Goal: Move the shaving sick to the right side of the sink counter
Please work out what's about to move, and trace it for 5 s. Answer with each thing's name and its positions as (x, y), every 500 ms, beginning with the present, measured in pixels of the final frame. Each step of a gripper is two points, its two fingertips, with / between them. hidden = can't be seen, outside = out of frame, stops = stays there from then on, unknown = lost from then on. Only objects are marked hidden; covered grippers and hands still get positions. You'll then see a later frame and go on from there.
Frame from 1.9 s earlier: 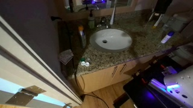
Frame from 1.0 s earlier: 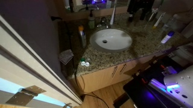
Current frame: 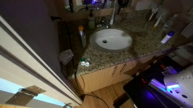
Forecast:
black robot gripper: (112, 11)/(118, 14) (108, 9)/(114, 6) (102, 7)/(108, 3) (93, 12)/(99, 9) (84, 17)/(90, 14) (80, 22)/(86, 19) (79, 26)/(85, 23) (79, 29)/(86, 26) (80, 32)/(87, 28) (80, 29)/(87, 27) (82, 29)/(90, 28)

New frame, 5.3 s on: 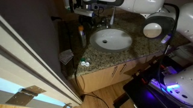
dark shaving razor: (85, 32) (85, 32) (85, 32) (85, 32) (85, 32) (85, 31) (82, 19) hidden hidden hidden hidden
black robot gripper: (83, 28)/(91, 29) (84, 30)/(92, 31) (83, 33)/(91, 34) (84, 33)/(90, 34) (85, 33)/(88, 33) (85, 31)/(86, 31) (82, 18)/(84, 18) outside outside outside outside

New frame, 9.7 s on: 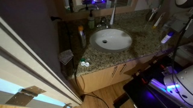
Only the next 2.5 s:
dark shaving razor: hidden (146, 2) (144, 9) (143, 13) (142, 15) (142, 17)
black robot gripper: outside outside (144, 9)/(145, 9) (143, 11)/(145, 11) (143, 13)/(144, 13) (143, 14)/(144, 15)

